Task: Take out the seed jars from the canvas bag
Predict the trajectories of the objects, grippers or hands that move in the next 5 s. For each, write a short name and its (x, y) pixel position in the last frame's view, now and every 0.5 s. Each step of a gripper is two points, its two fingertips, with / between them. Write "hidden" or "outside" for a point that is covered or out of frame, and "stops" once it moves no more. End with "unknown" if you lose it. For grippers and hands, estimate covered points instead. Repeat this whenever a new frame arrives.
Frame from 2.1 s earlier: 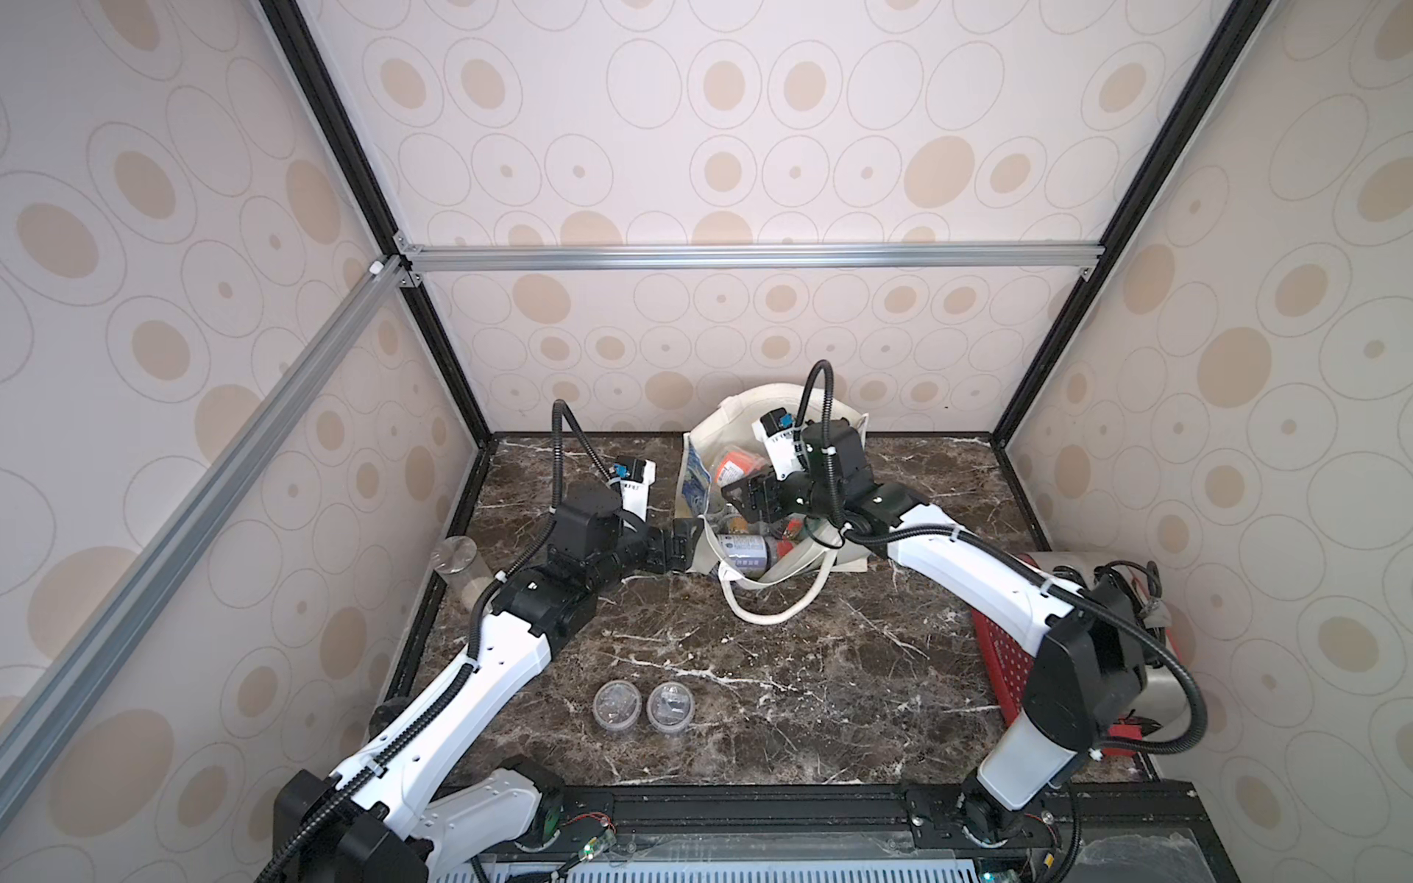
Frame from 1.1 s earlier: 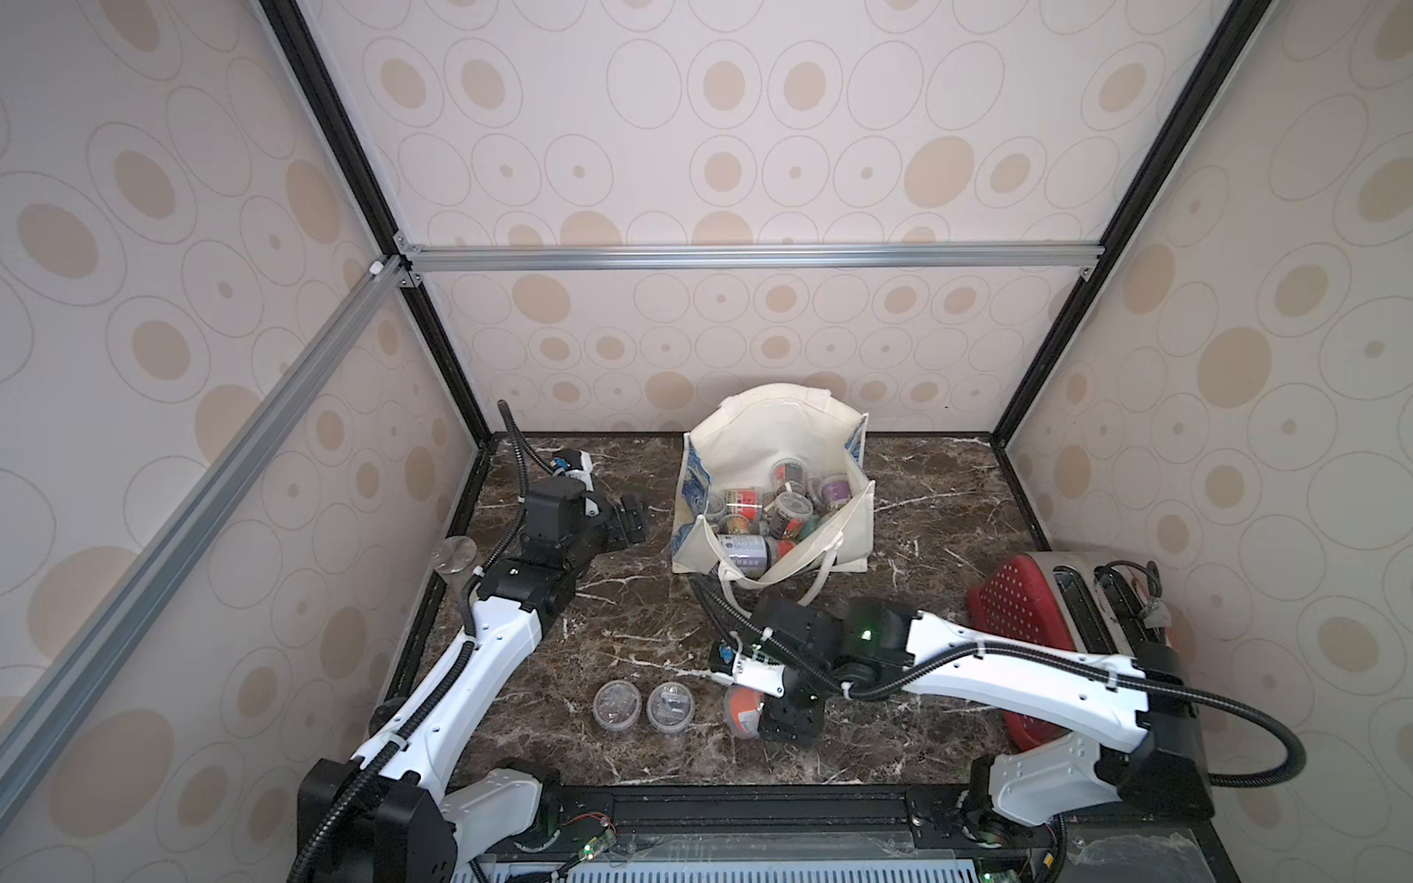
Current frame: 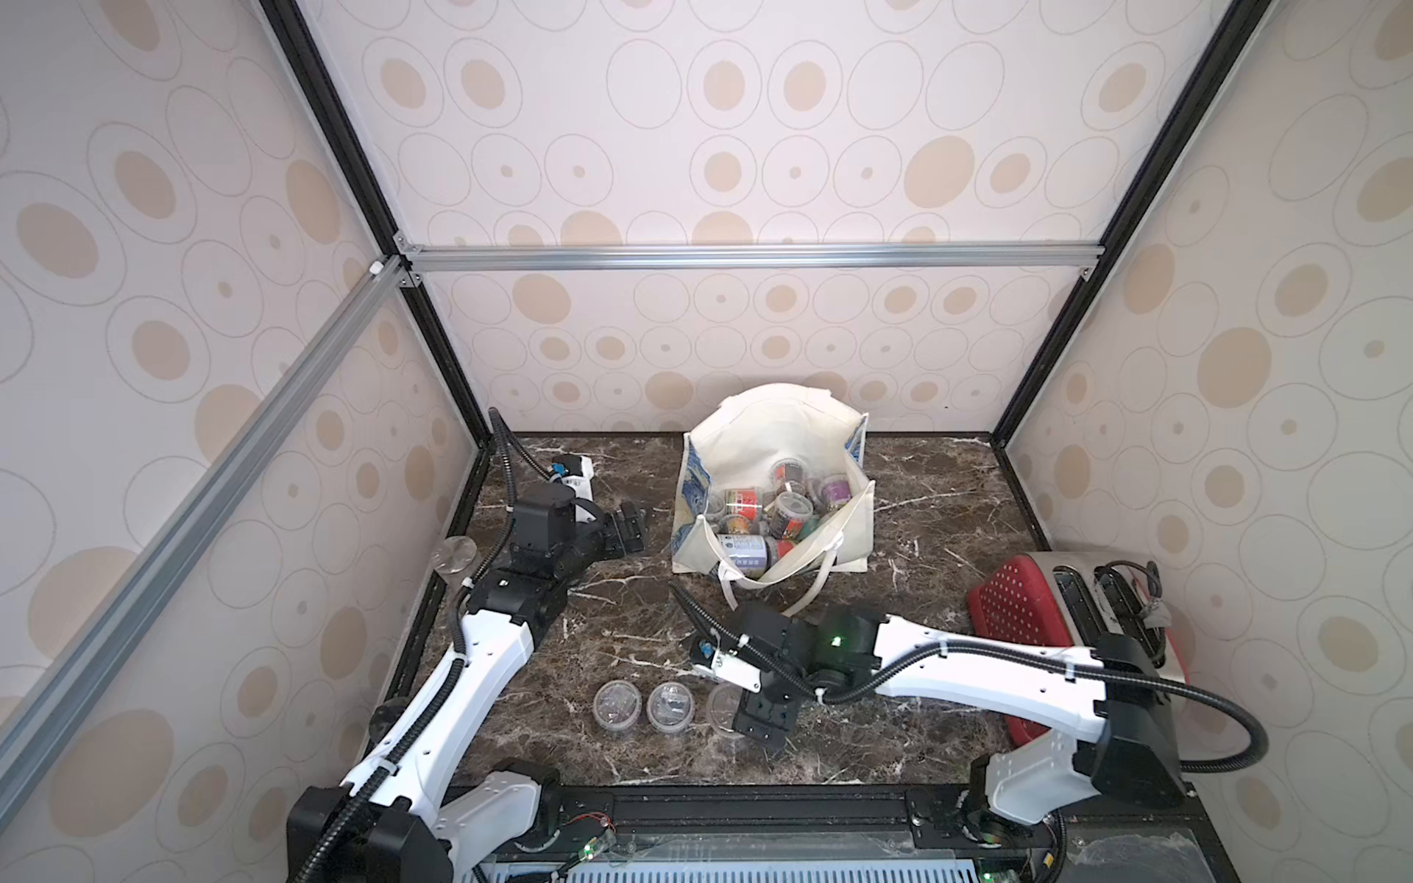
small clear jar with red label: (790, 512) hidden hidden hidden hidden hidden hidden hidden (778, 502) (791, 602) hidden
left gripper: (642, 508)/(642, 545) (691, 515)/(688, 552) (735, 534)/(729, 570) (749, 567)/(738, 604) (751, 564)/(740, 602) (751, 561)/(740, 600) (750, 561)/(739, 598) (747, 548)/(738, 585) (743, 519)/(740, 556) (722, 489)/(723, 528) (693, 478)/(697, 517)
right gripper: (735, 724)/(766, 740) (751, 597)/(769, 629) (761, 501)/(767, 541) (757, 501)/(764, 540) (755, 499)/(764, 536) (755, 498)/(763, 536) (752, 498)/(761, 537) (751, 501)/(764, 535) (758, 516)/(784, 544) (778, 625)/(812, 654) (779, 700)/(812, 727)

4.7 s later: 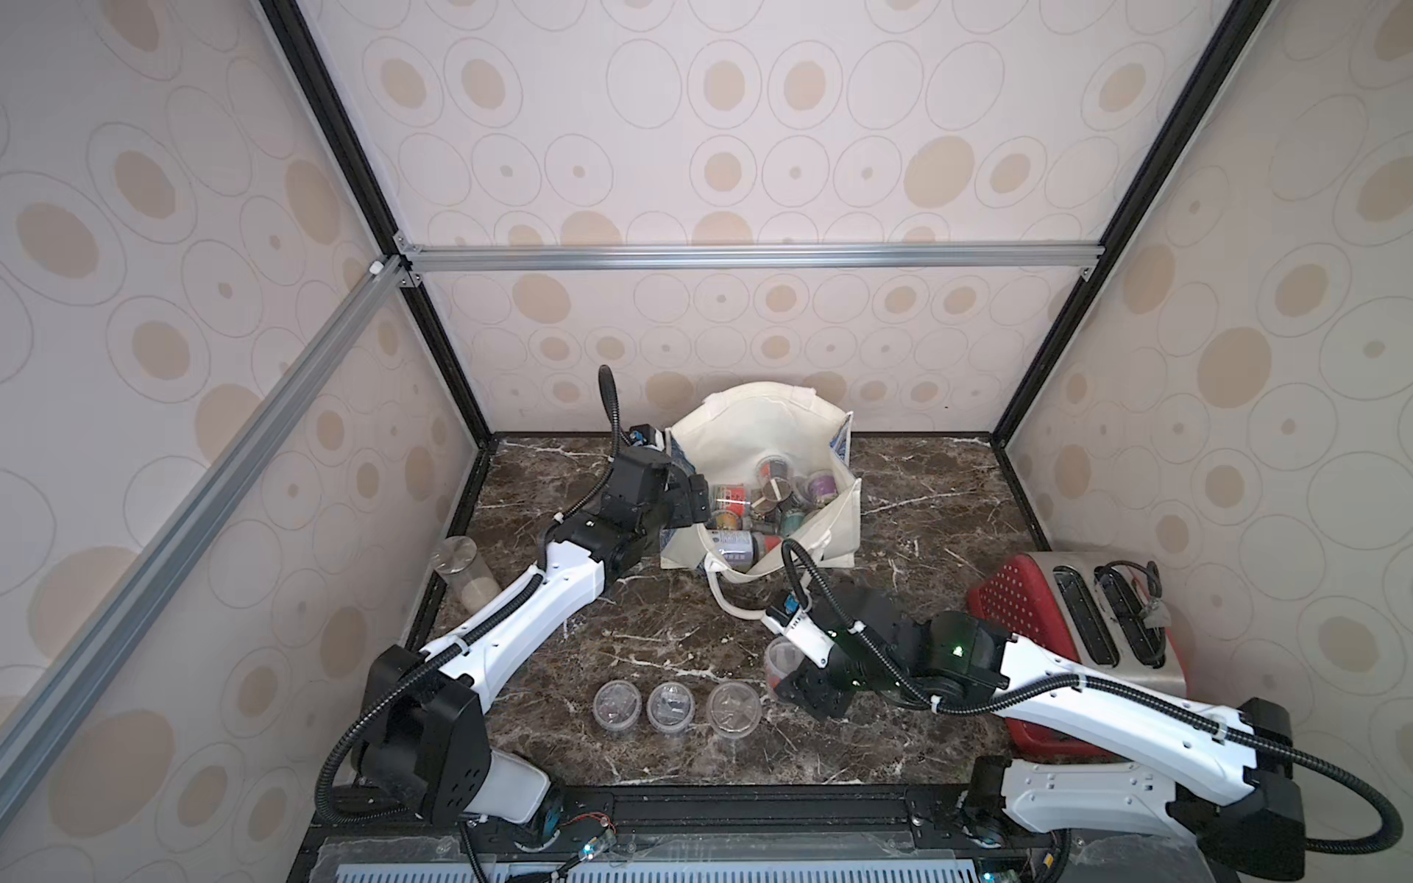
small clear jar with red label: (786, 660) hidden hidden (801, 706) stops
small clear jar with red label: (775, 475) (773, 472) (775, 474) (777, 475) hidden hidden hidden hidden (757, 468) (746, 475) (722, 491)
left gripper: (706, 479)/(709, 519) (684, 477)/(689, 517) (684, 491)/(687, 530) (684, 506)/(684, 543) (687, 541)/(684, 581) (691, 545)/(689, 585) (693, 543)/(691, 583) (695, 536)/(693, 576) (697, 529)/(695, 568) (703, 520)/(700, 560) (703, 494)/(702, 536)
right gripper: (777, 684)/(812, 711) (779, 711)/(812, 737) (774, 688)/(805, 717) (768, 664)/(797, 698) (726, 523)/(737, 563) (740, 499)/(748, 536) (751, 499)/(764, 532) (751, 486)/(764, 521) (746, 476)/(761, 512) (734, 486)/(755, 518) (713, 515)/(741, 546)

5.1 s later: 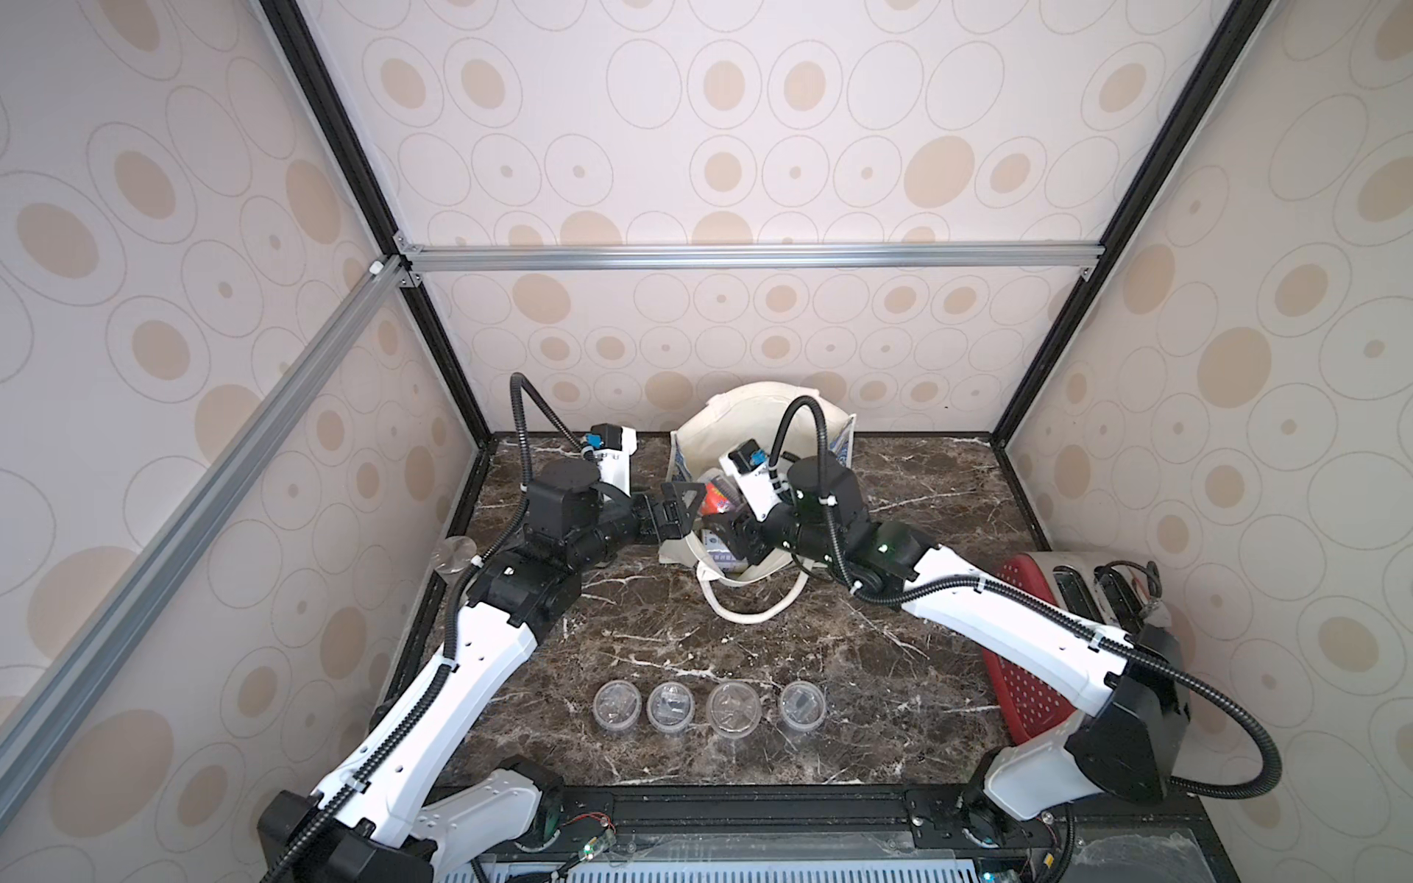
small clear jar with red label: (718, 494) (689, 552) (691, 556) (684, 553) (676, 552) (667, 554) (618, 589) hidden hidden (616, 629) (616, 629)
left gripper: (702, 488)/(702, 530) (684, 508)/(687, 552) (684, 517)/(685, 563) (676, 517)/(676, 562) (665, 514)/(667, 554) (658, 517)/(651, 558) (616, 561)/(634, 592) (618, 588)/(636, 616) (626, 597)/(644, 625) (632, 552)/(652, 586) (688, 507)/(693, 545)
right gripper: (709, 521)/(737, 552) (698, 578)/(722, 611) (698, 582)/(722, 613) (694, 583)/(717, 612) (687, 585)/(711, 616) (682, 587)/(706, 618) (693, 576)/(726, 614) (707, 570)/(737, 611) (720, 555)/(747, 597) (747, 501)/(765, 543) (786, 490)/(795, 532)

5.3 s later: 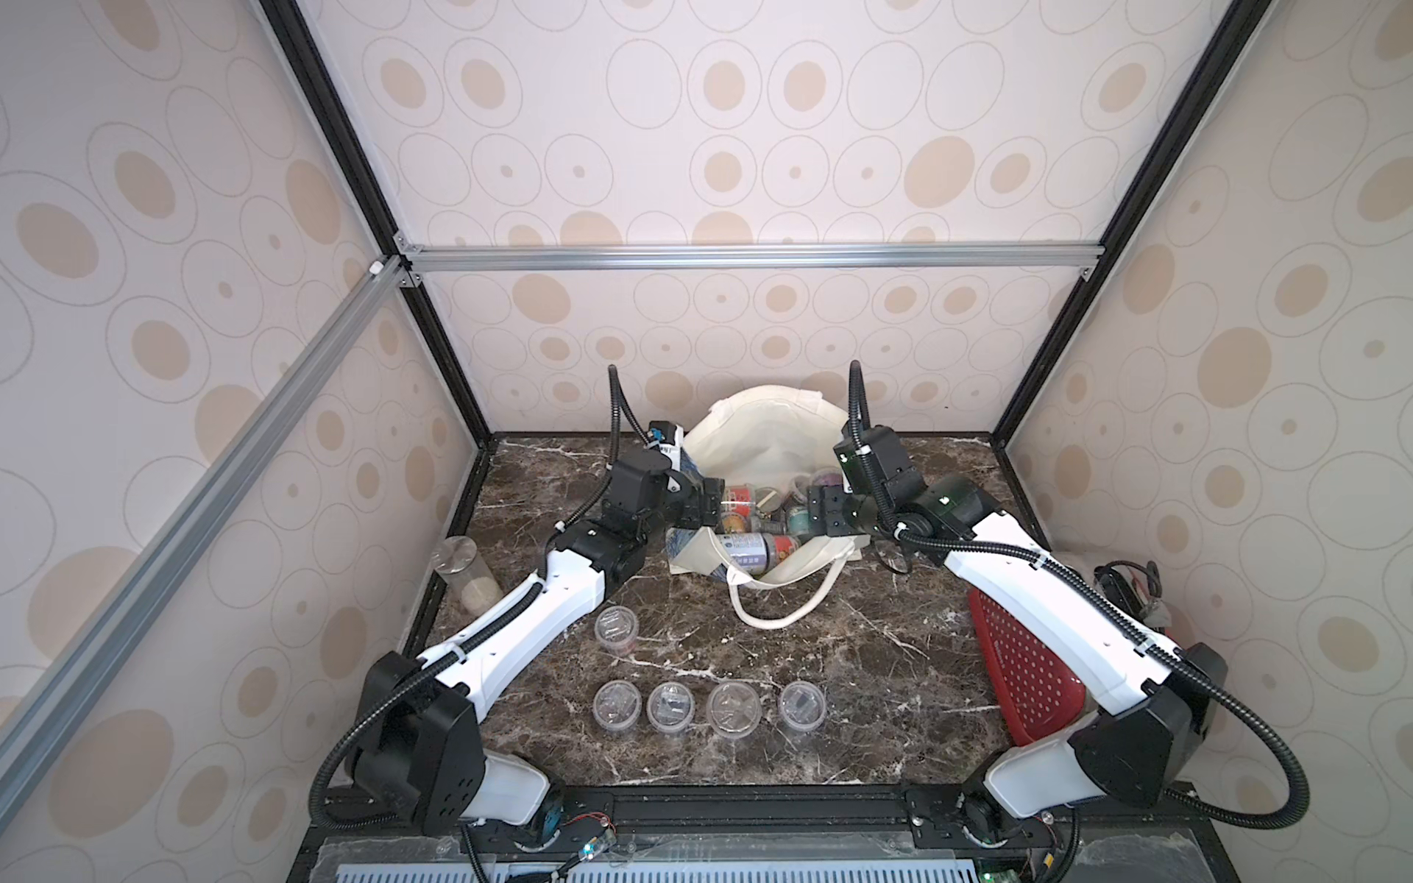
cream canvas bag: (768, 488) (775, 506) (779, 519) (774, 516) (770, 517) (767, 521) (766, 521) (764, 521) (764, 521) (764, 513) (764, 499)
large jar with lavender label: (742, 552) (742, 560) (742, 565) (731, 565) (722, 567) (720, 570) (720, 570) (716, 570) (715, 570) (717, 554) (741, 520)
small clear seed jar: (782, 545) (780, 553) (779, 558) hidden hidden (764, 567) (764, 567) (761, 567) (758, 567) (757, 564) (755, 553)
left gripper: (724, 483)/(720, 523) (724, 519)/(720, 556) (724, 543)/(720, 578) (708, 550)/(703, 587) (694, 557)/(691, 595) (689, 561)/(687, 600) (689, 561)/(687, 600) (689, 561)/(687, 600) (687, 561)/(685, 600) (691, 559)/(687, 599) (709, 549)/(694, 594)
right gripper: (808, 490)/(812, 532) (767, 503)/(774, 544) (729, 519)/(737, 558) (713, 537)/(722, 574) (700, 547)/(709, 583) (693, 545)/(702, 583) (693, 545)/(702, 583) (692, 547)/(700, 584) (691, 546)/(700, 585) (696, 535)/(704, 573) (726, 497)/(734, 536)

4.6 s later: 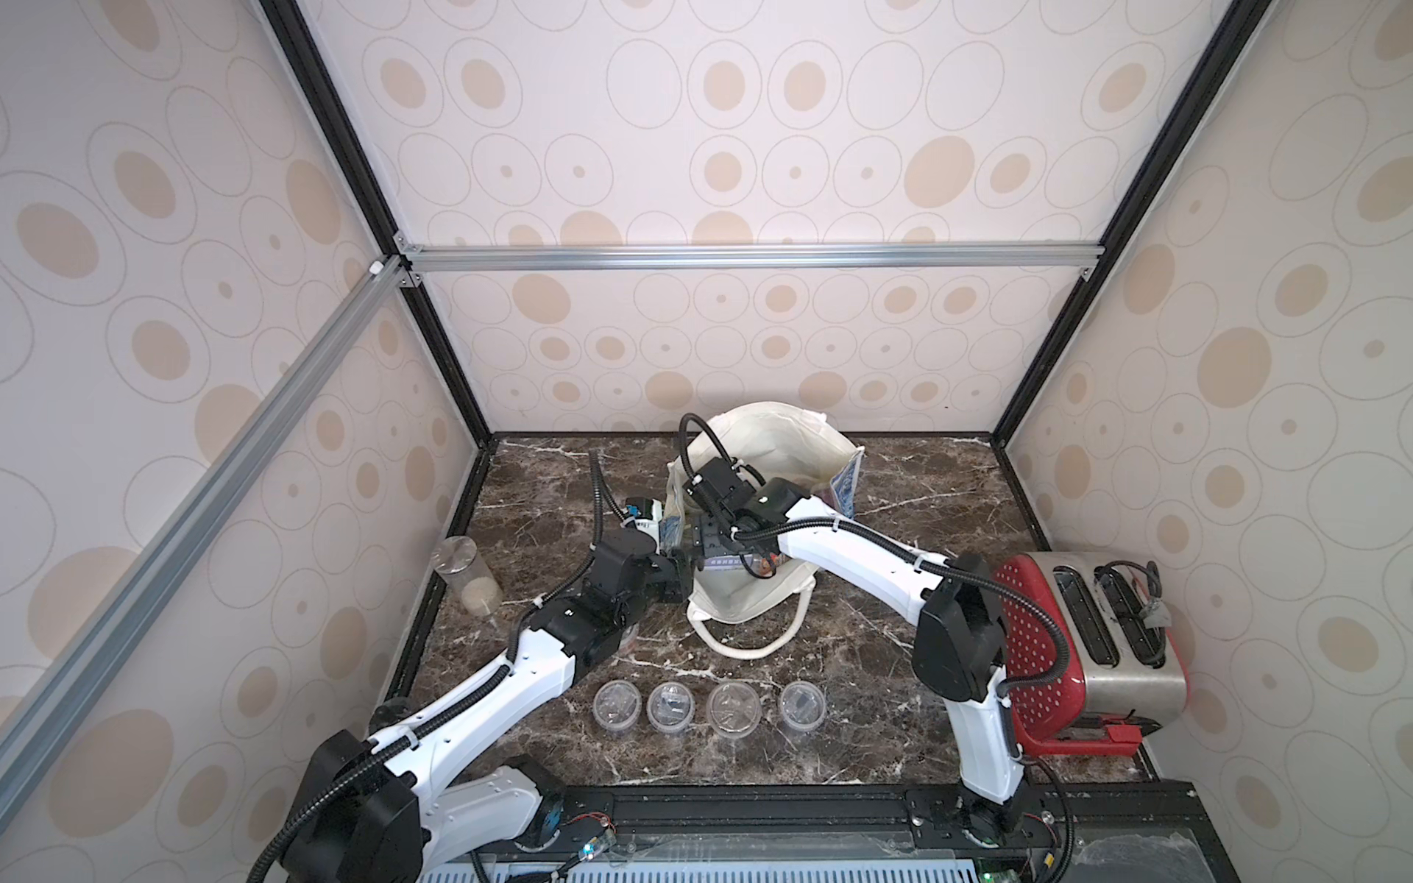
cream canvas bag: (764, 510) (764, 495) (764, 483) stops
large jar with lavender label: (718, 547) (749, 509) (785, 496) (835, 579) (854, 638) (828, 645) (826, 647) (848, 656) (852, 653) (865, 676) (877, 700)
left gripper: (693, 558)/(689, 598) (714, 545)/(696, 592) (732, 537)/(703, 590) (738, 550)/(707, 602) (740, 561)/(707, 612) (737, 569)/(702, 620) (735, 581)/(700, 627) (732, 582)/(698, 631) (725, 567)/(696, 617) (722, 559)/(694, 612) (722, 555)/(695, 608)
right gripper: (698, 530)/(706, 567) (737, 486)/(743, 524) (779, 466)/(783, 506) (832, 546)/(833, 586) (856, 600)/(852, 640) (833, 607)/(824, 640) (835, 609)/(823, 640) (849, 617)/(838, 649) (836, 620)/(843, 653) (845, 649)/(856, 685) (848, 668)/(859, 707)

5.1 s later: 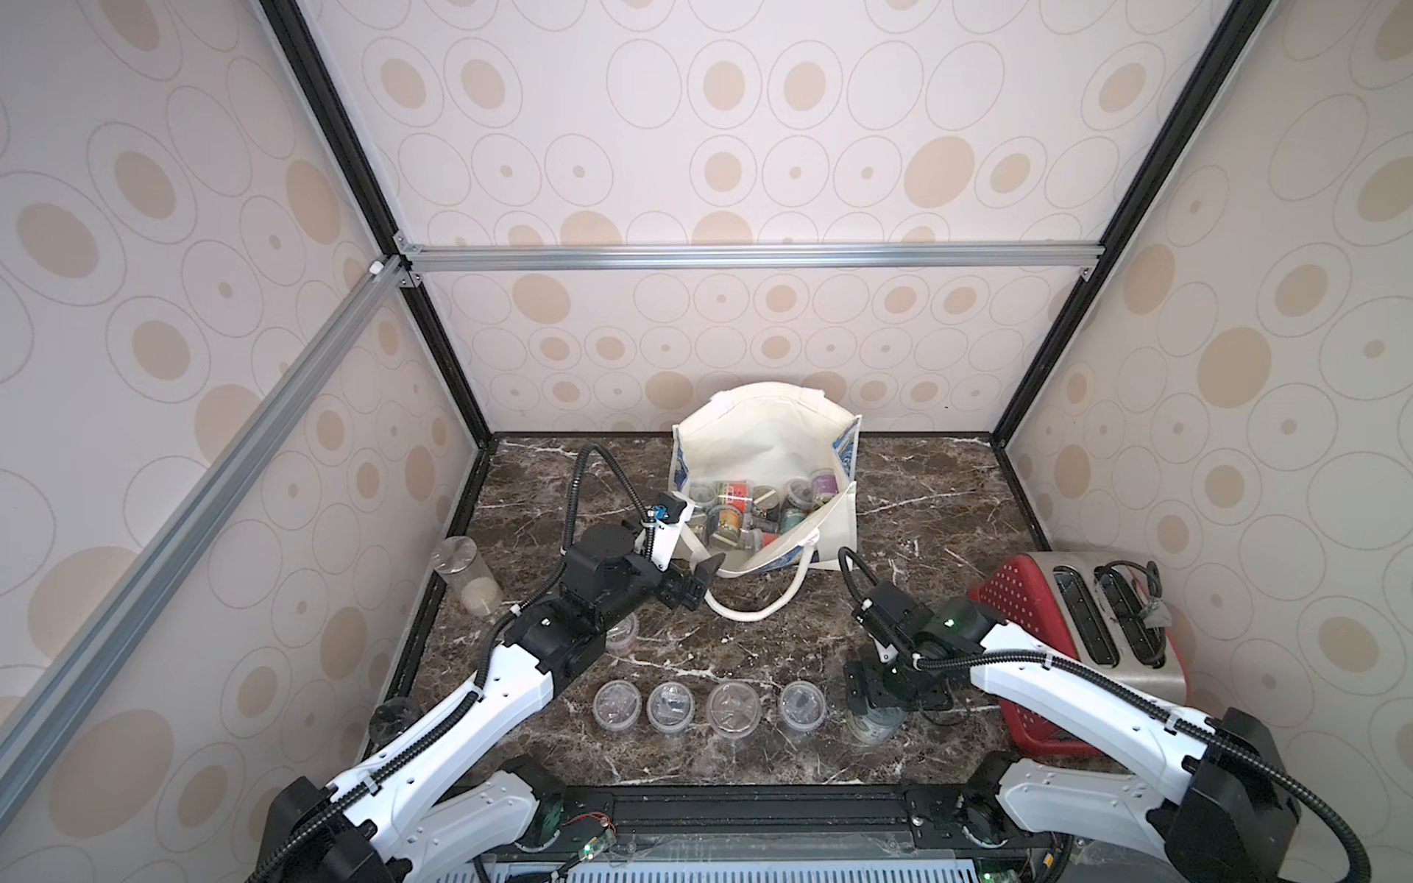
cream canvas bag: (764, 481) (764, 481) (764, 483) (764, 495) (764, 510) (763, 517) (761, 517) (759, 516) (759, 504) (760, 494) (762, 486)
small clear seed jar: (753, 539) (753, 539) hidden hidden (753, 565) (753, 566) (753, 567) hidden hidden hidden (841, 556)
left gripper: (722, 554)/(695, 607) (711, 528)/(700, 572) (711, 515)/(698, 561) (713, 538)/(699, 582) (715, 570)/(700, 612) (714, 583)/(699, 627) (720, 583)/(703, 627) (721, 582)/(702, 628) (714, 570)/(689, 620) (708, 559)/(687, 606) (702, 550)/(687, 592)
right gripper: (848, 671)/(859, 711) (839, 594)/(852, 636) (758, 526)/(768, 566) (732, 521)/(741, 560) (719, 533)/(728, 570) (722, 543)/(732, 578) (728, 545)/(737, 580) (726, 550)/(737, 585) (723, 539)/(734, 572) (775, 536)/(780, 569) (841, 536)/(839, 567)

